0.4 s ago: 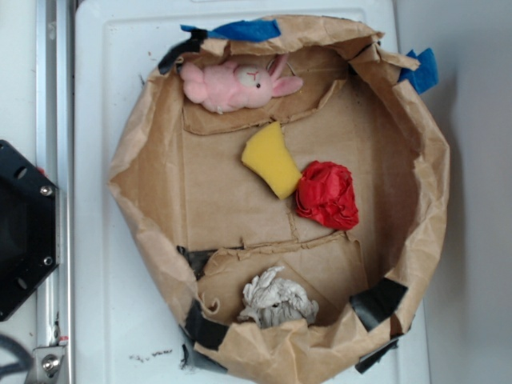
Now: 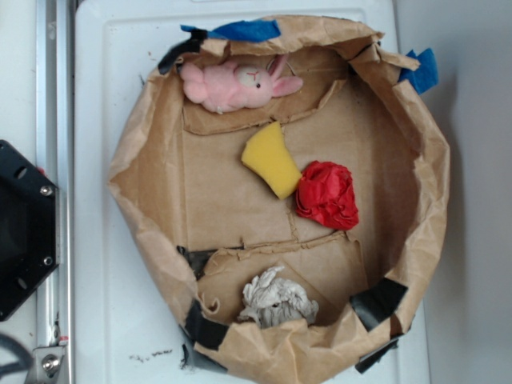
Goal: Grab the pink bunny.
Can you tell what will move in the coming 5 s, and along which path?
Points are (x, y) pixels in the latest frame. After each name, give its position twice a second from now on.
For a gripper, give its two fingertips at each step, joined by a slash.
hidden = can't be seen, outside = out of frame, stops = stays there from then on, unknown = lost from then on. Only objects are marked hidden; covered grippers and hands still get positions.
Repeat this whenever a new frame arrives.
brown paper bag: (280, 198) (280, 198) (280, 198) (280, 198) (280, 198) (280, 198) (281, 196) (283, 193) (283, 193) (287, 191) (289, 190)
robot's right gripper: outside (118, 205)/(106, 330) (222, 171)/(206, 265) (245, 150)/(234, 235) (269, 134)/(265, 212) (277, 120)/(276, 195) (269, 92)/(271, 170) (258, 77)/(262, 154) (253, 79)/(256, 154) (244, 73)/(244, 146) (239, 66)/(237, 139)

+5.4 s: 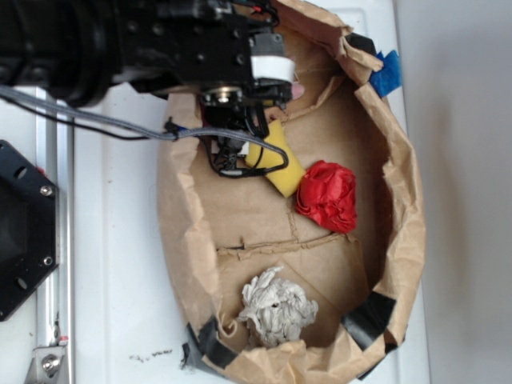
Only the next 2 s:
pink plush bunny: (241, 88) (242, 90) (242, 90) (236, 98) (224, 133)
yellow sponge: (274, 158) (277, 155) (278, 151) (274, 154) (274, 175)
robot's right gripper: (245, 66)/(242, 136) (254, 70)/(248, 136) (252, 84)/(249, 125) (251, 86)/(248, 124) (222, 137)/(221, 182)

